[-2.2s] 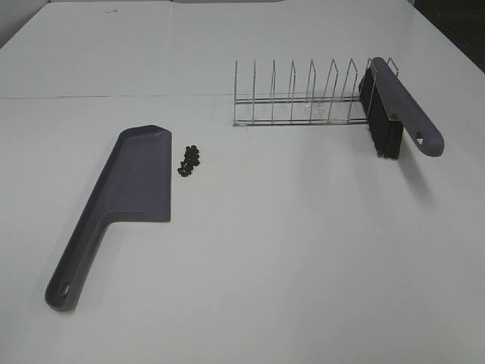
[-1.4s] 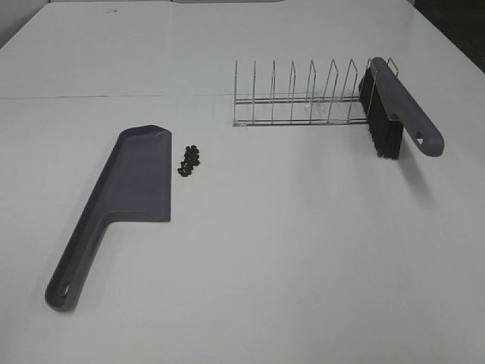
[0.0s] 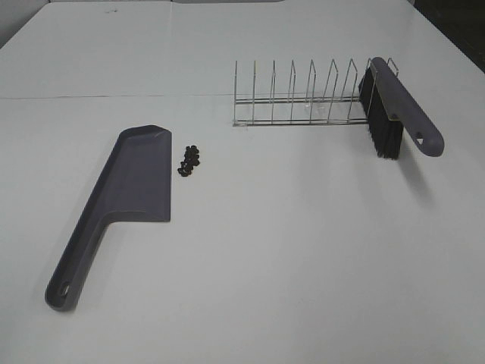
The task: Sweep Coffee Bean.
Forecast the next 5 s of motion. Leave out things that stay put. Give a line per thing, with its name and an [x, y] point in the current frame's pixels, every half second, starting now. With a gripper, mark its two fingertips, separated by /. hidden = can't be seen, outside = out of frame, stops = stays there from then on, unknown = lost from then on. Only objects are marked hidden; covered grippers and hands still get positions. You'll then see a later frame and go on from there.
left gripper: outside outside outside outside outside outside outside outside [17, 210]/[72, 207] [36, 221]/[89, 222] [53, 231]/[104, 235]

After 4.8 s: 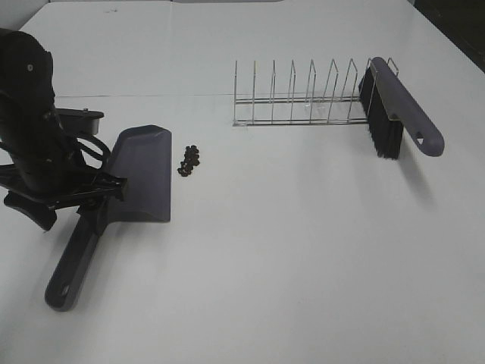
dark grey dustpan: [118, 202] [118, 202] [122, 202] [115, 188] [108, 174] stops
left gripper: [48, 229]/[100, 233] [61, 233]/[108, 239] [79, 240]/[107, 244] [70, 227]/[99, 231] [62, 213]/[91, 217] stops
right gripper: outside outside outside outside outside outside outside [457, 53]/[483, 53] [411, 41]/[465, 40] [386, 63]/[437, 63] [377, 92]/[416, 92]

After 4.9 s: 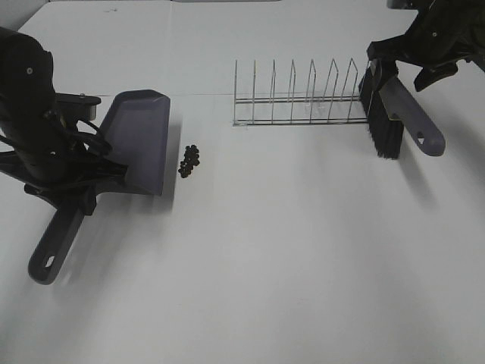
dark grey dustpan: [108, 172] [108, 171] [108, 171] [105, 176] [98, 197] [116, 205] stops
grey brush with black bristles: [396, 111] [403, 109] [417, 69] [443, 35] [441, 84] [388, 143] [301, 173] [239, 185] [259, 147] [284, 106] [309, 65]
dark coffee beans: [189, 161] [189, 161] [189, 161] [189, 161] [189, 161] [189, 161] [189, 161] [188, 163] [170, 173] [151, 184] [132, 194]
left gripper: [61, 211]/[89, 215] [61, 210]/[90, 214] [61, 210]/[90, 214] [57, 213]/[87, 217] [50, 230]/[79, 236] [70, 239]/[97, 245] [74, 240]/[102, 246] stops
right gripper: [376, 90]/[418, 90] [383, 104]/[406, 100] [396, 68]/[422, 61] [426, 27]/[454, 21] [420, 82]/[449, 76] [362, 143]/[390, 135] [274, 174]/[299, 165] [212, 189]/[237, 177] [229, 150]/[257, 137] [253, 106]/[282, 94] [276, 62]/[308, 50]

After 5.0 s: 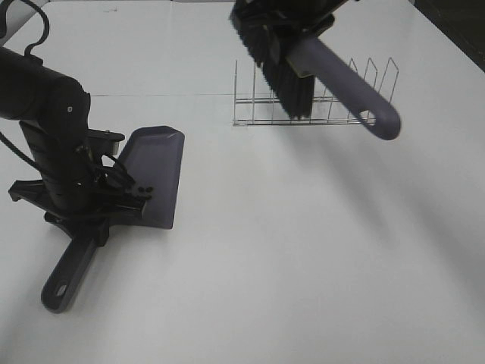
dark grey dustpan: [120, 206] [120, 206] [120, 206] [120, 206] [120, 206] [120, 206] [122, 205] [131, 202] [141, 199] stops
grey brush with black bristles: [309, 65] [383, 96] [446, 122] [436, 120] [426, 119] [415, 116] [403, 107] [398, 109] [393, 111] stops
dark coffee beans: [132, 194] [132, 194] [132, 194] [132, 194] [133, 194] [133, 194] [134, 194] [142, 192] [149, 190] stops
left gripper: [74, 240]/[102, 246] [74, 240]/[102, 246] [74, 240]/[102, 246] [74, 240]/[102, 246] [74, 240]/[102, 246] [74, 240]/[102, 246] [76, 239]/[104, 245] [85, 238]/[113, 243] [95, 236]/[123, 240] [84, 207]/[119, 212] [74, 178]/[115, 184]
right gripper: [276, 62]/[308, 50] [356, 97]/[387, 87] [424, 127]/[454, 119] [413, 123]/[442, 116] [403, 120]/[430, 113] [393, 115]/[417, 109] [381, 105]/[406, 101] [371, 83]/[407, 81] [360, 60]/[408, 60] [365, 49]/[415, 49] [371, 37]/[422, 39]

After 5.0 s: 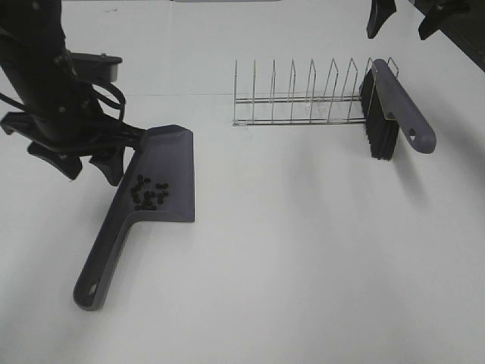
left gripper: [74, 178]/[115, 184] [0, 161]/[35, 162] outside outside outside outside outside outside outside outside outside
right gripper: [371, 37]/[422, 39] [408, 102]/[464, 102] [475, 202]/[483, 202] outside outside outside outside outside outside outside outside

